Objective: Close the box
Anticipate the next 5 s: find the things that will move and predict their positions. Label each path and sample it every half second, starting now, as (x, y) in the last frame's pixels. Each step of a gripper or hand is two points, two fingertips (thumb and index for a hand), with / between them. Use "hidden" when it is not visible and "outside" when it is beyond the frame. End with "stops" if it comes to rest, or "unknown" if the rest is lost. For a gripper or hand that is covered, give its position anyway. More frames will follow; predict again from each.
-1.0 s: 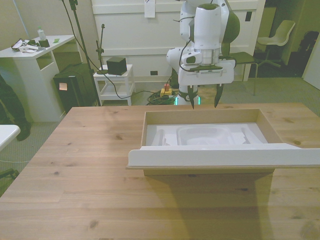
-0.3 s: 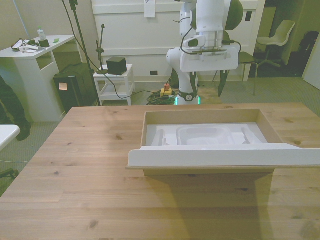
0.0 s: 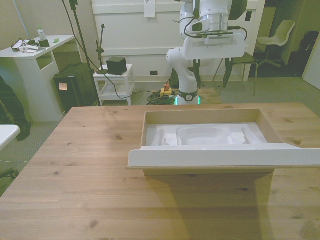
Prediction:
brown cardboard box with hinged lid: (214, 143) (214, 143) (214, 143) (214, 143) (214, 143) (214, 143) (214, 143) (214, 143) (214, 142) (215, 136) (215, 130)
human hand: outside outside outside outside outside (2, 44)/(3, 48) (3, 43)/(5, 48) (4, 45)/(4, 49) (5, 46)/(4, 51) (5, 49)/(3, 53) (6, 53)/(3, 58)
gripper: (201, 87)/(224, 86) (207, 87)/(233, 85) (204, 87)/(235, 88) (218, 75)/(254, 76) (239, 90)/(280, 90) (263, 121)/(309, 121) (260, 155)/(308, 154) (267, 188)/(312, 185) (253, 166)/(297, 166) (242, 137)/(288, 135) (207, 123)/(246, 122)

